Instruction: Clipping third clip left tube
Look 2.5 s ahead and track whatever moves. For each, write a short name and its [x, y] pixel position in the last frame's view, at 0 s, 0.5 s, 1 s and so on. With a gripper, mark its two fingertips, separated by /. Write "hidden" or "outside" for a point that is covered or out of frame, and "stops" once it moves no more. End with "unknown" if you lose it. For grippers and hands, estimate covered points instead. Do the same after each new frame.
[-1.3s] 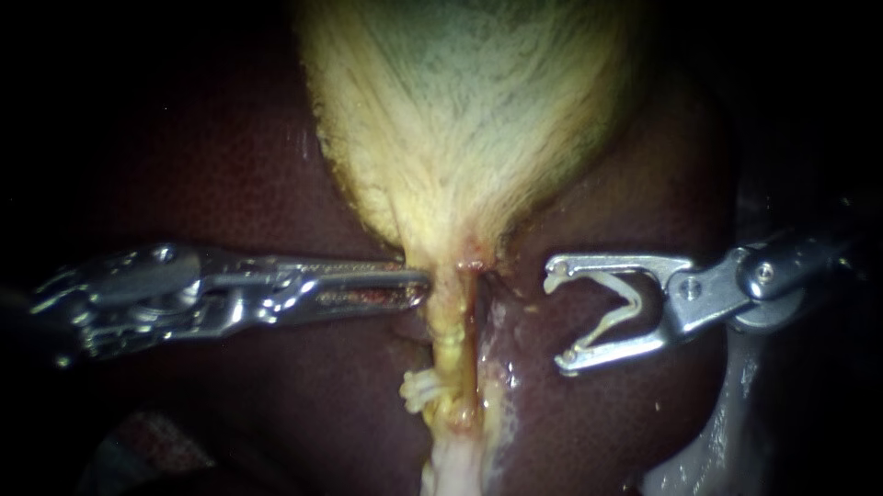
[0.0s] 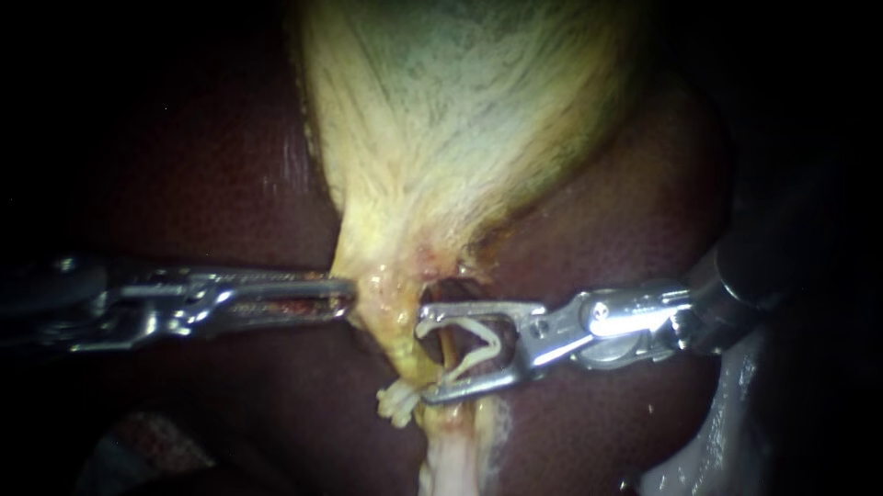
white surgical clip: [461, 350] [431, 368] [413, 382] [412, 373] [414, 359] [413, 347]
left gripper: [355, 287]/[352, 307] [371, 287]/[369, 306] [382, 285]/[379, 305] [384, 285]/[382, 304] stops
right gripper: [421, 311]/[424, 397] [396, 329]/[396, 415] [374, 345]/[382, 432] [370, 338]/[380, 420] [370, 330]/[379, 396] [371, 333]/[375, 368]

